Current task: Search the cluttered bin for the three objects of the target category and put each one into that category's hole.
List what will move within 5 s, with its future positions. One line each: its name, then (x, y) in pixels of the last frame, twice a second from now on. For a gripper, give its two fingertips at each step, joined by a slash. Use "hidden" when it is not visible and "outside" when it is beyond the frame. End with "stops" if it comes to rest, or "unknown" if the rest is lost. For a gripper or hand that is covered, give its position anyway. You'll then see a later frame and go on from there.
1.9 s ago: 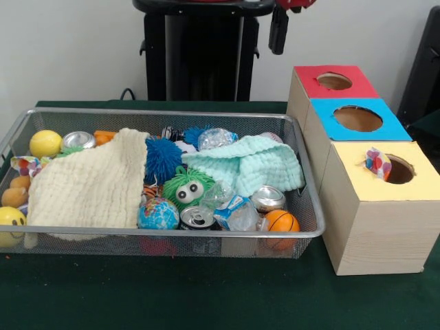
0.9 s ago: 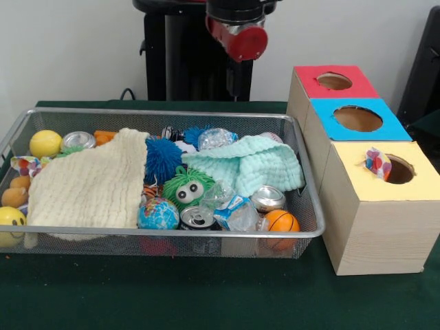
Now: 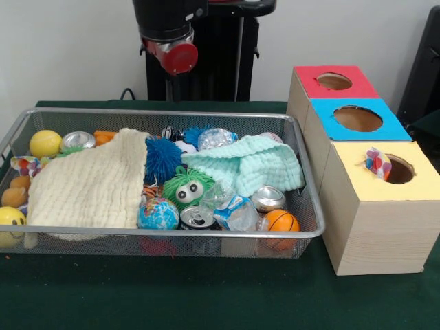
gripper: (171, 99)/(171, 99) (177, 114)/(177, 114) (176, 136)/(176, 136) (147, 137)/(147, 137) (125, 133)/(125, 133) (126, 142)/(109, 133) (129, 147)/(112, 138) (141, 143)/(123, 136) (151, 155)/(134, 149) (142, 157)/(139, 156) (146, 159)/(146, 159)

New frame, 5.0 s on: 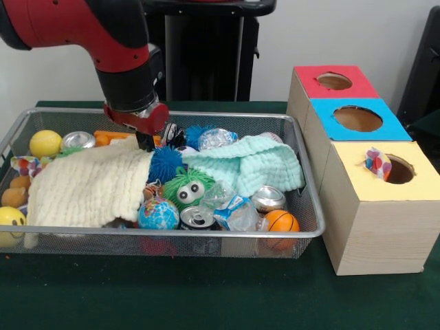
cream cloth: (93, 185) (110, 173) (210, 138) (255, 126) (243, 138) (226, 144) (220, 140) (221, 140) (218, 139) (213, 136) (204, 136)
gripper: (145, 159)/(145, 159) (180, 129)/(180, 129) (253, 77)/(253, 77) (308, 58)/(308, 58) (278, 92)/(278, 92) (207, 127)/(207, 127) (198, 134)/(181, 126) (199, 134)/(183, 126) (185, 128)/(170, 120) (154, 117)/(140, 107) (140, 139)/(126, 129)

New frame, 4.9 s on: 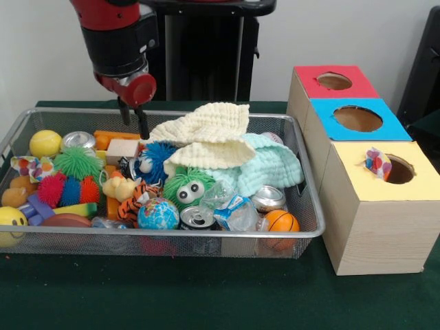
green spiky ball: (78, 165) (78, 165) (78, 165) (78, 165) (78, 165) (78, 165) (78, 165) (78, 165) (83, 166) stops
gripper: (140, 137)/(126, 127) (141, 157)/(126, 147) (133, 151)/(118, 141) (107, 132)/(92, 121) (84, 136)/(69, 125) (70, 141)/(55, 130) (50, 149)/(37, 139) (49, 154)/(37, 144) (64, 164)/(50, 155) (69, 170)/(55, 161) (57, 167)/(41, 159)

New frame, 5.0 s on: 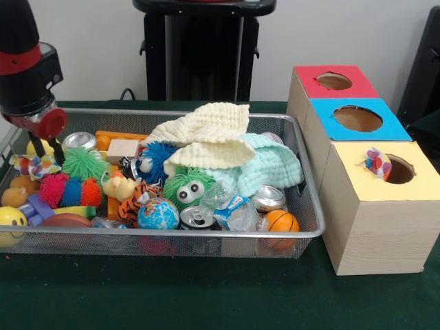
multicolored spiky caterpillar toy: (72, 191) (72, 192) (74, 192) (73, 195) (72, 197) (71, 192) (63, 156) (76, 125) (98, 119) (116, 120) (120, 125)
polka-dot wrapper: (35, 167) (34, 168) (36, 170) (34, 169) (35, 174) (29, 170) (26, 155) (29, 160) (30, 167) stops
green spiky ball: (85, 166) (85, 166) (85, 166) (86, 167) (84, 167) (81, 167) (77, 172) stops
gripper: (57, 167)/(41, 159) (53, 170)/(36, 162) (64, 176)/(45, 169) (74, 191)/(54, 189) (55, 195)/(55, 195) (49, 186)/(49, 186) (51, 115)/(51, 115) (72, 68)/(72, 68) (97, 71)/(97, 71) (108, 77)/(108, 77) (136, 75)/(124, 74)

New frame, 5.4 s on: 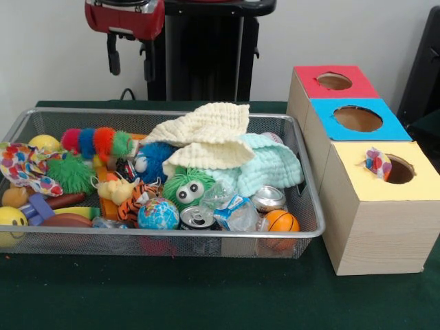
gripper: (141, 80)/(116, 76) (133, 80)/(109, 76) (127, 101)/(103, 97) (101, 137)/(78, 132) (70, 147)/(49, 141) (51, 150)/(30, 143) (53, 165)/(32, 158) (54, 179)/(33, 172) (43, 181)/(23, 173) (10, 166)/outside outside

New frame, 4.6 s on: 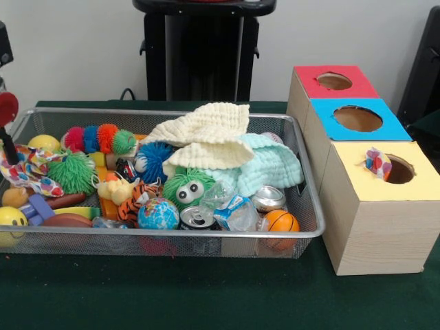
gripper: (7, 164)/outside outside (36, 187)/(14, 180) (58, 186)/(37, 179) (56, 187)/(36, 181) (53, 187)/(33, 181) (37, 183)/(28, 180) (33, 174)/(33, 174) (53, 151)/(53, 151) (81, 110)/(81, 110) (72, 129)/(72, 129)

